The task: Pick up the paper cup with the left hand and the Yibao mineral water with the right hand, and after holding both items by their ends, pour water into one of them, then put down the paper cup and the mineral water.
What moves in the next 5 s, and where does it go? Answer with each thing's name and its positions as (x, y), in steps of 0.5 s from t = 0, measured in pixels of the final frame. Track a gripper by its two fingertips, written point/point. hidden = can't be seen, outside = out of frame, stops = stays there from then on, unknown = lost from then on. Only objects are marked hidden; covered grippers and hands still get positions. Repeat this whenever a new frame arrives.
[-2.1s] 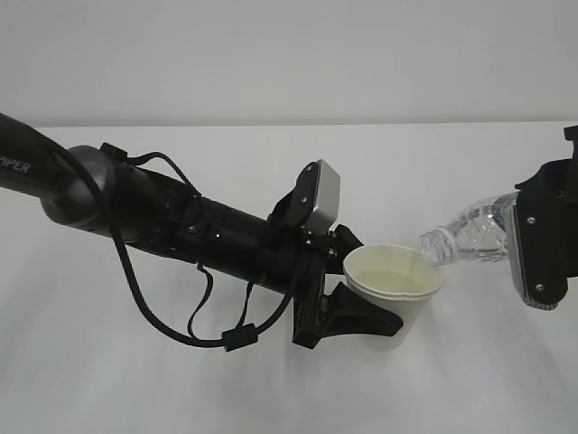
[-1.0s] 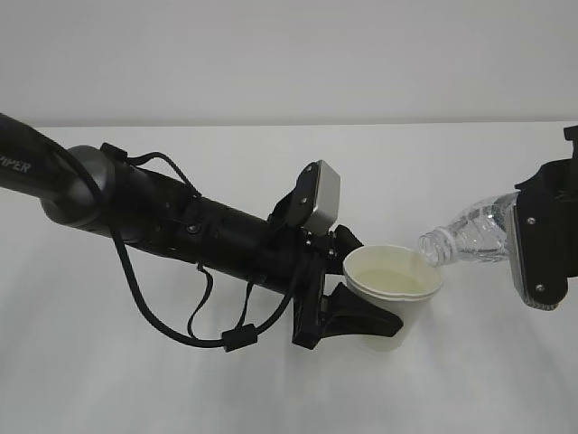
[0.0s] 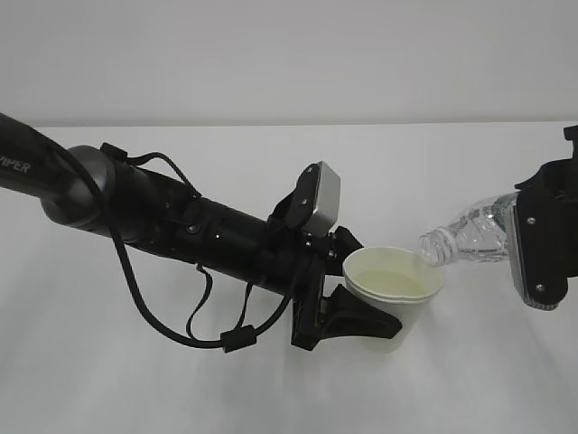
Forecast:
clear water bottle with green label: (518, 226) (518, 226) (518, 225) (518, 225) (518, 225) (518, 224) (517, 224) (515, 222) (513, 221) (511, 219) (510, 216)
robot's right gripper: (529, 236)/(521, 192) (529, 236)/(521, 192) (529, 235)/(520, 192) (529, 235)/(520, 192) (529, 235)/(520, 192) (528, 235)/(521, 191) (527, 236)/(520, 192) (523, 237)/(519, 192) (519, 238)/(516, 193) (515, 238)/(516, 194) (513, 238)/(518, 194)

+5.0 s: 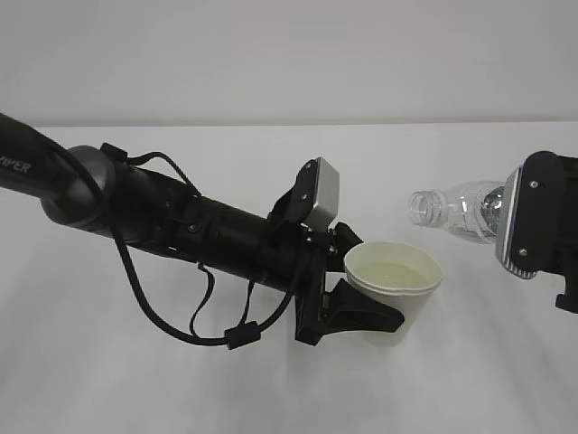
clear water bottle with green label: (510, 216) (507, 212) (504, 209) (501, 207) (499, 205) (498, 203) (497, 200) (497, 196) (497, 193) (497, 189) (497, 186)
robot's left gripper: (394, 279)/(400, 318) (394, 278)/(400, 317) (394, 276)/(401, 314) (394, 275)/(401, 313) (394, 275)/(401, 313) (394, 275)/(401, 313) (394, 275)/(400, 313) (394, 270)/(402, 307) stops
robot's right gripper: (513, 238)/(518, 194) (506, 239)/(517, 196) (495, 241)/(511, 199) (489, 242)/(507, 202) (488, 239)/(507, 199) (488, 236)/(506, 196) (487, 230)/(506, 190) (487, 230)/(506, 191) stops

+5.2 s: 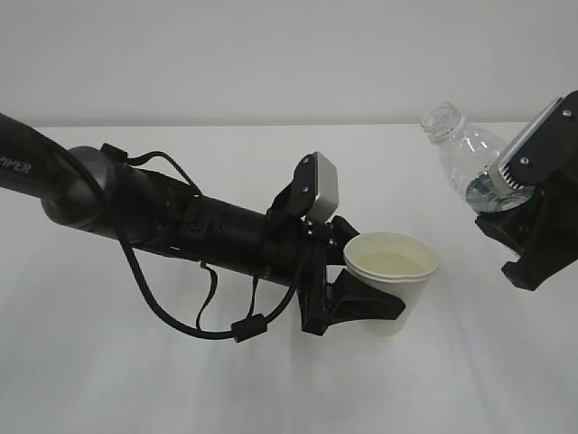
white paper cup: (390, 282) (390, 279) (389, 278) (387, 275) (380, 264) (323, 222) (261, 193) (226, 181) (185, 175) (181, 177) (183, 182)
robot's left gripper: (391, 269)/(400, 306) (392, 267)/(401, 302) (390, 267)/(400, 302) (389, 266)/(400, 300) (382, 252)/(394, 283) (315, 208)/(328, 230) (264, 186)/(277, 206) (224, 173)/(237, 192) (185, 167)/(198, 184) (184, 158)/(198, 176) (187, 173)/(201, 189)
robot's right gripper: (483, 227)/(510, 194) (482, 226)/(510, 194) (482, 226)/(511, 194) (482, 226)/(510, 194) (482, 226)/(510, 194) (483, 227)/(510, 194) (483, 227)/(511, 194) (485, 226)/(512, 193) (485, 226)/(512, 193) (486, 225)/(513, 191) (487, 216)/(515, 182)

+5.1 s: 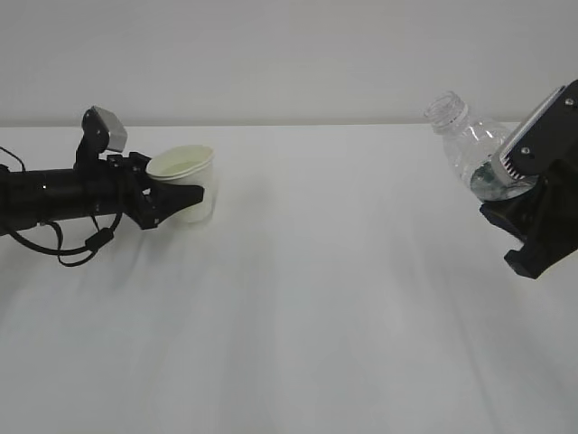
white paper cup: (183, 183) (187, 190) (186, 190) (187, 192) (188, 195) stops
robot's left gripper: (188, 177)/(202, 194) (190, 182)/(204, 198) (190, 182)/(204, 199) (189, 184)/(205, 203) (189, 184)/(206, 205) (189, 190)/(206, 213) (190, 189)/(205, 211) (192, 192)/(209, 219) (168, 189)/(186, 213) (164, 196)/(179, 222) (131, 193)/(147, 217)

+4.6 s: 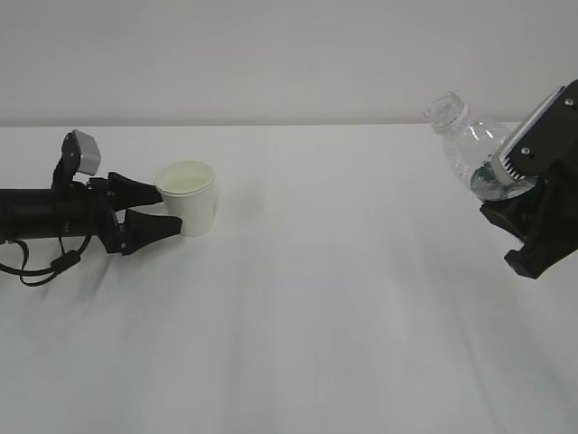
clear water bottle with green label: (498, 175) (498, 175) (499, 158) (501, 130) (504, 101) (512, 96) (508, 108) (498, 123) (498, 122) (500, 120) (501, 116)
robot's left gripper: (162, 197)/(176, 222) (124, 192)/(140, 215) (113, 197)/(127, 217) (100, 197)/(114, 212) stops
robot's right gripper: (488, 215)/(515, 182) (488, 215)/(515, 182) (487, 215)/(515, 182) (483, 187)/(515, 156) (485, 146)/(519, 115) (490, 136)/(528, 110) (482, 156)/(518, 132) (476, 166)/(511, 142) (476, 166)/(511, 143) (478, 160)/(514, 138) (479, 162)/(513, 137)

